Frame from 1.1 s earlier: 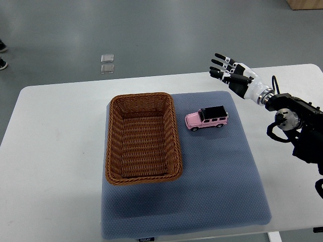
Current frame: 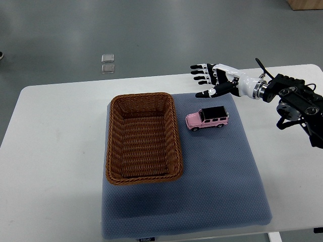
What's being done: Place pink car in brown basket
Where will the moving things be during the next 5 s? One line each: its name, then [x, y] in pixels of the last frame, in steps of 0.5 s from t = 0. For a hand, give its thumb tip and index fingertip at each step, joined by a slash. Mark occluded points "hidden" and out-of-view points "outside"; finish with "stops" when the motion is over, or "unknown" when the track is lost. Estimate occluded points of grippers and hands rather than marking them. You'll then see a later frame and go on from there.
pink toy car: [206, 118] [206, 118] [206, 118] [207, 117] [207, 116] [207, 114] [205, 104] [183, 96] [146, 112] [142, 120] [149, 121]
black and white robot hand: [196, 95]/[191, 67] [211, 117]/[197, 88] [217, 125]/[201, 97] [216, 125]/[203, 99] [216, 122]/[205, 100] [216, 119]/[207, 101] [215, 110]/[206, 93] [193, 101]/[183, 83] [158, 115]/[144, 97] [154, 123]/[139, 105] [161, 123]/[135, 92]

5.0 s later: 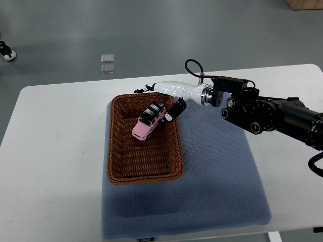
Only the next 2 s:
black and white robot hand: [161, 123]/[135, 92] [169, 94]/[162, 59] [189, 87]/[182, 58] [208, 81]/[202, 57] [228, 74]/[223, 56]

